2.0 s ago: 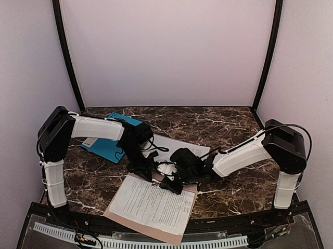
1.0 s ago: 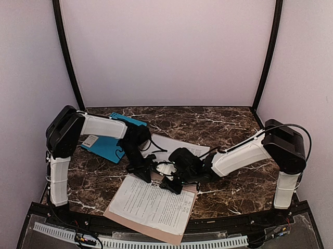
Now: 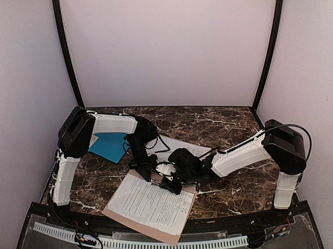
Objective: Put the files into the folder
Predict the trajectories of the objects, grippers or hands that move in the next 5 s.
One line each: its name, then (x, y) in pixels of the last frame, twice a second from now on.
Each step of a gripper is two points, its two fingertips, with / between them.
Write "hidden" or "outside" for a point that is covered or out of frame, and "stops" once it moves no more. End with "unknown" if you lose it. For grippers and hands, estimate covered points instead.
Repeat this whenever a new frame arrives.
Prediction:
tan clip folder: (160, 185) (160, 185) (160, 185) (161, 185) (167, 186) (170, 186) (170, 186) (176, 186) (183, 184) (183, 184) (186, 183)
white printed sheets: (151, 204) (151, 204) (152, 204) (153, 204) (162, 206) (165, 206) (165, 206) (175, 207) (187, 202) (187, 202) (192, 202)
robot's left gripper: (147, 181)/(148, 181) (147, 180)/(149, 180) (148, 173)/(151, 173) (145, 165)/(150, 166) (135, 158)/(144, 159) (137, 158)/(149, 159) (137, 162)/(149, 163) (142, 167)/(151, 166) (142, 172)/(150, 168) (140, 177)/(149, 172) (148, 178)/(154, 171)
robot's right gripper: (161, 187)/(163, 183) (161, 187)/(163, 183) (162, 187)/(163, 182) (162, 187)/(164, 182) (174, 189)/(180, 174) (189, 173)/(207, 163) (204, 168)/(222, 166) (194, 154)/(210, 154) (194, 146)/(207, 146) (202, 156)/(214, 158) (203, 155)/(212, 159)

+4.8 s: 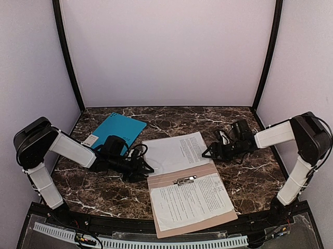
tan clip folder: (185, 183) (186, 183) (185, 184) (185, 182) (186, 181) (187, 177) (187, 173) (186, 174) (174, 167) (168, 160) (180, 163)
white printed sheets: (191, 202) (194, 201) (189, 203) (189, 202) (190, 201) (192, 199) (194, 197) (194, 198) (185, 189) (178, 176) (185, 172)
robot's left gripper: (147, 179)/(153, 172) (148, 178)/(154, 171) (147, 175)/(152, 169) (146, 173)/(151, 168) (148, 173)/(153, 168) (139, 166)/(147, 163) (139, 161)/(148, 158) (149, 154)/(152, 153) (146, 151)/(146, 151) (120, 139)/(120, 139) (147, 157)/(149, 159)
robot's right gripper: (202, 157)/(212, 160) (205, 154)/(212, 159) (207, 157)/(212, 162) (207, 154)/(211, 160) (204, 165)/(206, 169) (204, 155)/(204, 155) (204, 151)/(204, 151) (203, 153)/(203, 153) (201, 145)/(203, 150) (204, 142)/(212, 146) (207, 148)/(216, 152)

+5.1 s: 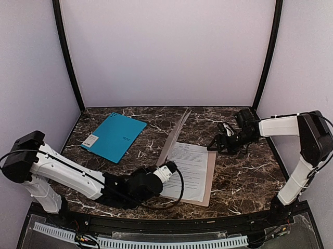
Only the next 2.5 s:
tan clip folder: (184, 163) (187, 167) (187, 171) stops
white printed sheets: (187, 171) (195, 195) hidden hidden hidden hidden
robot's left gripper: (154, 165)/(160, 172) (160, 178)/(168, 202) (150, 165)/(165, 189) (117, 132)/(138, 141) (85, 121)/(107, 123) (84, 124)/(106, 127)
robot's right gripper: (208, 149)/(219, 152) (219, 148)/(235, 150) (220, 150)/(237, 152) (216, 141)/(233, 140) (223, 123)/(242, 118) (226, 122)/(245, 117)

